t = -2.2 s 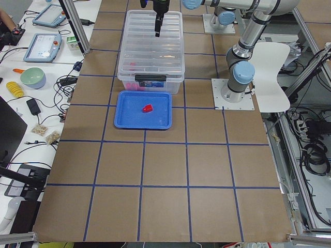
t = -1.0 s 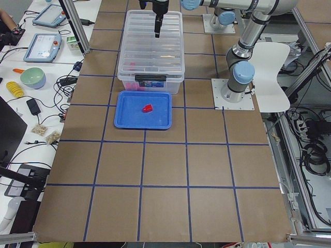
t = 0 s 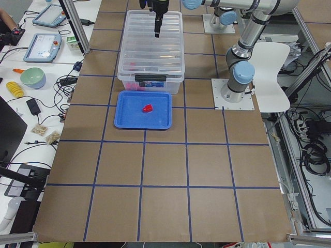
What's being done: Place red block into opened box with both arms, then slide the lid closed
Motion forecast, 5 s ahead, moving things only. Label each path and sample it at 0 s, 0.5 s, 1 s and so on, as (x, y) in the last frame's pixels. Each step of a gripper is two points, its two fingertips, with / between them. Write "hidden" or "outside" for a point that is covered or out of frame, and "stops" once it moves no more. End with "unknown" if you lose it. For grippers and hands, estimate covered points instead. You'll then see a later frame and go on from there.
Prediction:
clear plastic box lid: (153, 42) (153, 42) (153, 42) (153, 42) (153, 40) (153, 39) (153, 35) (153, 30) (153, 27) (153, 25) (153, 23)
robot's left gripper: (157, 38)/(159, 28) (154, 45)/(154, 34) (156, 71)/(151, 59) (155, 91)/(150, 79) (157, 100)/(153, 87) (153, 105)/(149, 93) (153, 109)/(148, 98) (153, 112)/(148, 101) (151, 113)/(147, 101) (150, 113)/(146, 102) (148, 113)/(144, 102)
robot's right gripper: (152, 13)/(154, 6) (152, 15)/(153, 8) (151, 15)/(153, 9) (151, 16)/(153, 9) (151, 15)/(152, 8) (151, 13)/(152, 6) (150, 10)/(152, 3) (150, 6)/outside (150, 5)/outside (151, 4)/outside (151, 2)/outside

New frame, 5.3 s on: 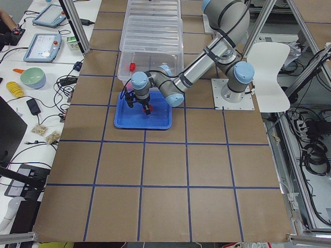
red block: (148, 109) (148, 108) (146, 105) (144, 96) (142, 82) (144, 77) (146, 74) (149, 71) (150, 72) (151, 74) (152, 75)
robot's left gripper: (148, 113)/(144, 101) (148, 112)/(144, 103) (145, 108)/(143, 104) (143, 103)/(142, 99) (141, 88)/(139, 83) (143, 61)/(142, 56) (146, 64)/(146, 59) (147, 73)/(147, 69) (147, 76)/(147, 72) (149, 77)/(149, 73) (151, 78)/(151, 74)
robot's right gripper: (151, 2)/outside (151, 1)/outside (151, 1)/outside outside outside outside outside stops

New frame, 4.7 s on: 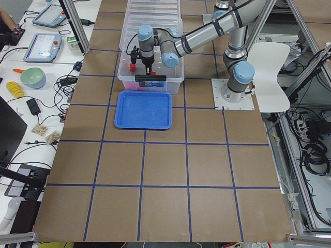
robot's left gripper: (150, 78)/(150, 74) (152, 79)/(152, 75) (153, 79)/(153, 76) (153, 80)/(153, 74) (151, 77)/(151, 70) (149, 68)/(149, 58) (155, 48)/(155, 37) (156, 43)/(156, 32) stops

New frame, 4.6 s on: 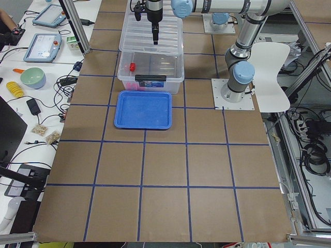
clear plastic box lid: (153, 23) (153, 24) (153, 26) (152, 27) (152, 29) (152, 30) (152, 31) (151, 33) (151, 36) stops
robot's right gripper: outside outside (146, 1)/outside (146, 3)/outside (146, 5)/outside (147, 7)/(147, 0) (147, 8)/(147, 2) (147, 10)/(146, 3) (147, 10)/(146, 4) stops

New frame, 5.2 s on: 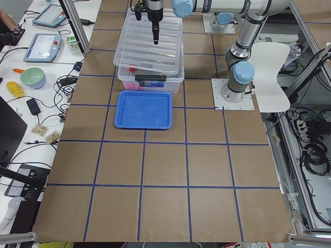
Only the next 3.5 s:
robot's left gripper: (156, 44)/(156, 34) (156, 44)/(156, 34) (156, 43)/(156, 32) (157, 39)/(157, 29) (157, 39)/(157, 28) (157, 35)/(158, 25) (156, 40)/(158, 30) (155, 38)/(158, 28)
robot's right gripper: (147, 13)/(146, 6) (146, 12)/(146, 5) (147, 10)/(146, 4) (148, 6)/outside outside outside stops

